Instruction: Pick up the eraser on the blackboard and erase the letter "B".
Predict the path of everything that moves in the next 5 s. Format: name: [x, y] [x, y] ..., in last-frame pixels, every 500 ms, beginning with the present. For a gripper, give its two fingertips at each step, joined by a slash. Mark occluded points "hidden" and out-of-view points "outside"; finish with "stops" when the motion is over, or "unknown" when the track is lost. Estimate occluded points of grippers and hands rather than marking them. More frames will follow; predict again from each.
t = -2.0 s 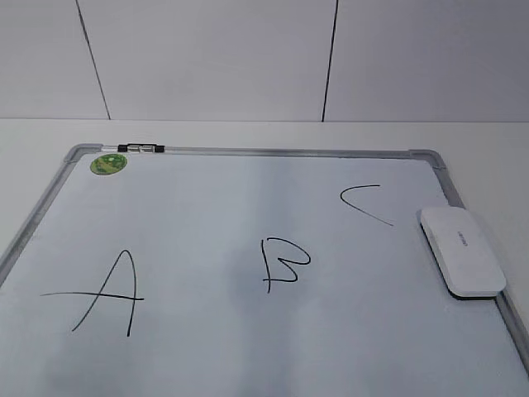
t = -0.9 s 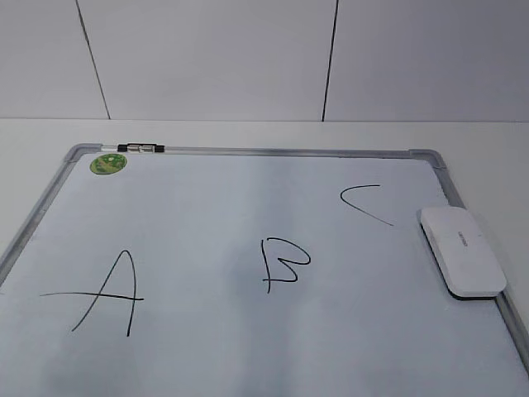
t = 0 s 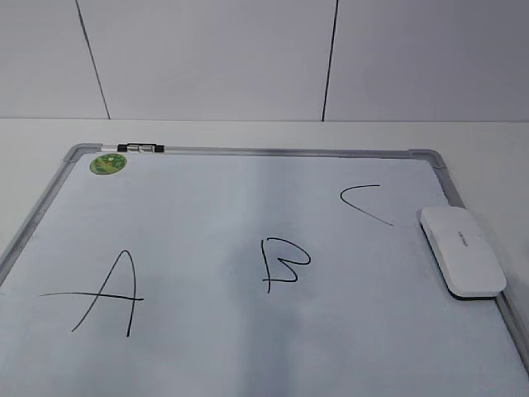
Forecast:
right gripper: outside outside outside outside outside [489, 164]/[527, 170] [487, 142]/[526, 142] [452, 136]/[514, 129] [477, 232]/[527, 213] [455, 244]/[517, 244] [447, 241]/[507, 241]

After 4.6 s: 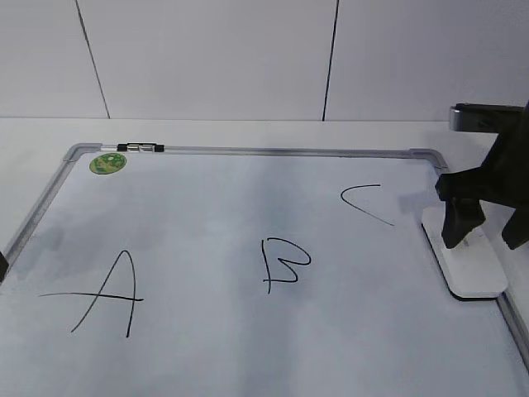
white whiteboard eraser: [462, 252] [462, 252] [462, 252] [462, 252] [462, 252] [462, 252] [462, 252] [464, 252] [468, 252] [407, 226] [358, 209]
left gripper: [1, 282]/[0, 282] [7, 285]/[4, 285] [13, 289]/[8, 288] [18, 290]/[12, 290] stops
right gripper: [449, 246]/[510, 247] [446, 239]/[506, 239] [443, 232]/[501, 231] [440, 232]/[498, 230] [432, 236]/[488, 233] [428, 238]/[484, 236] [431, 247]/[490, 244] [432, 257]/[497, 251] [435, 258]/[500, 250] [376, 231]/[439, 218] [327, 215]/[387, 197]

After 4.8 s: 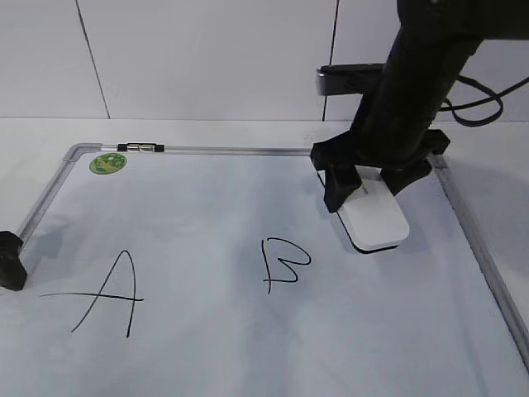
white whiteboard eraser: [363, 206] [347, 215] [331, 223] [319, 234] [288, 262] [251, 292] [260, 282] [307, 244] [333, 230] [304, 249] [272, 267]
left gripper: [21, 289]/[15, 290] [14, 290]/[10, 291] [8, 290]/[4, 291] [2, 290]/[0, 291] stops
right gripper: [331, 211]/[393, 194] [317, 223]/[374, 202] [303, 235]/[354, 210] [293, 249]/[339, 219] [260, 281]/[306, 244] [221, 314]/[267, 270] [232, 305]/[274, 260] [281, 263]/[323, 226] [307, 246]/[351, 215] [276, 267]/[321, 231] [242, 285]/[289, 245]

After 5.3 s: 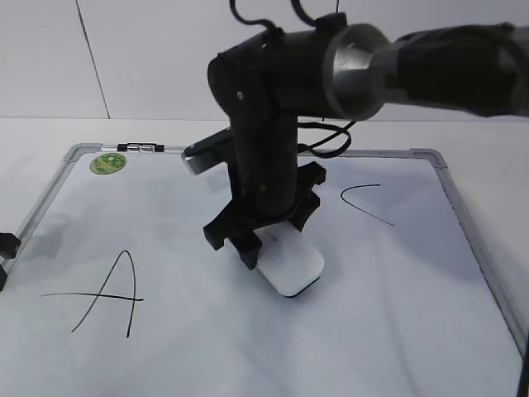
white whiteboard eraser: [280, 253] [354, 172] [444, 224] [471, 242] [474, 254] [472, 264] [472, 265] [468, 267] stops
left gripper: [2, 290]/[0, 291] [2, 290]/[0, 291] [2, 290]/[0, 291] [2, 290]/[0, 291] [2, 290]/[0, 291] [2, 290]/[0, 291] [2, 290]/[0, 291] [2, 290]/[0, 291] [2, 271]/[0, 272] outside outside
right gripper: [250, 268]/[298, 232] [319, 177]/[379, 157] [407, 230]/[475, 212] [434, 246]/[504, 233] [439, 258]/[507, 249] [437, 268]/[503, 260] [437, 266]/[503, 260] [435, 260]/[497, 257] [445, 207]/[504, 205] [475, 127]/[523, 124] outside

